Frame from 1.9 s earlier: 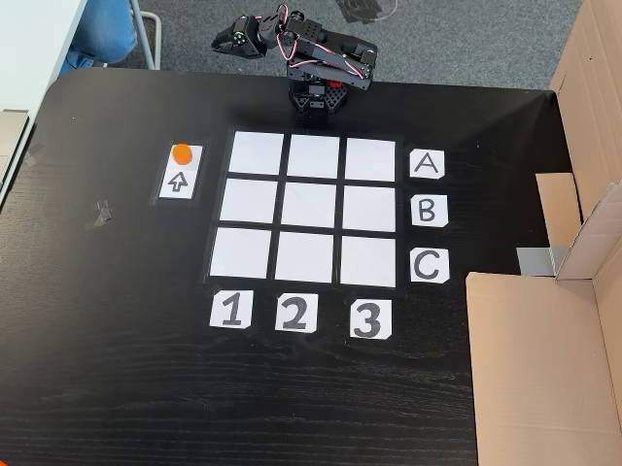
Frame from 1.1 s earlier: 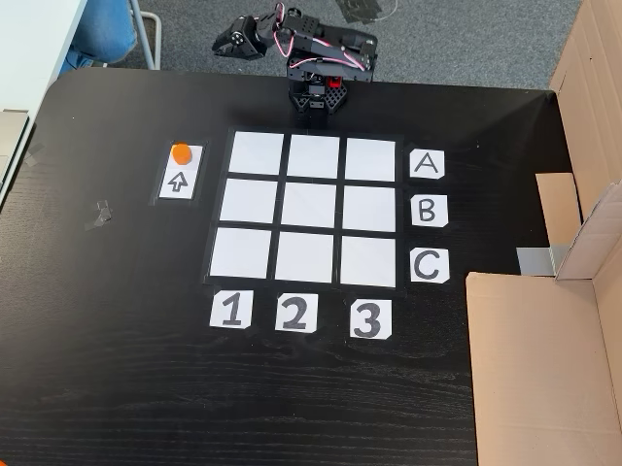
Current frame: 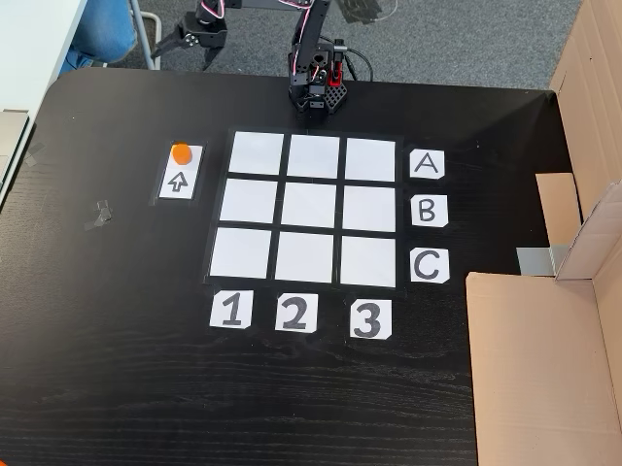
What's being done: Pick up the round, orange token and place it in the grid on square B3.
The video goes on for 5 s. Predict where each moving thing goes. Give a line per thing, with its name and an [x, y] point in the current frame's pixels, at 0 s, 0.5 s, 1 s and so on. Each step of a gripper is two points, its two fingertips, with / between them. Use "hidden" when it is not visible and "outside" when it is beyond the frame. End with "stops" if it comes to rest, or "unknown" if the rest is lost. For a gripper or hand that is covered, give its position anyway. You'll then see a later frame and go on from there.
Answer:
round orange token: [181, 153] [181, 153] [181, 153] [181, 153] [181, 153] [181, 153] [181, 153] [179, 146] [196, 128] [302, 144] [368, 168]
gripper: [201, 68]/[162, 67] [185, 81]/[144, 92] [186, 108]/[149, 130] [191, 126]/[156, 151] [192, 139]/[155, 164] [191, 146]/[154, 170] [192, 154]/[183, 161] [182, 150]/[173, 155] [193, 131]/[186, 135] [319, 143]/[321, 146] [375, 173]/[380, 180]

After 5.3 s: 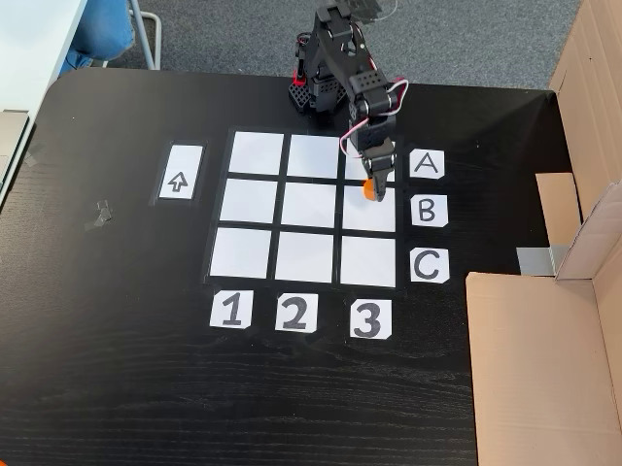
round orange token: [372, 189] [369, 193] [366, 197] [363, 200] stops
gripper: [374, 187]/[378, 195] [367, 187]/[370, 196] [367, 193]/[369, 202] [366, 195]/[370, 217] [366, 186]/[374, 216] [303, 155]/[293, 151] [205, 77]/[186, 47] [210, 41]/[210, 41] stops

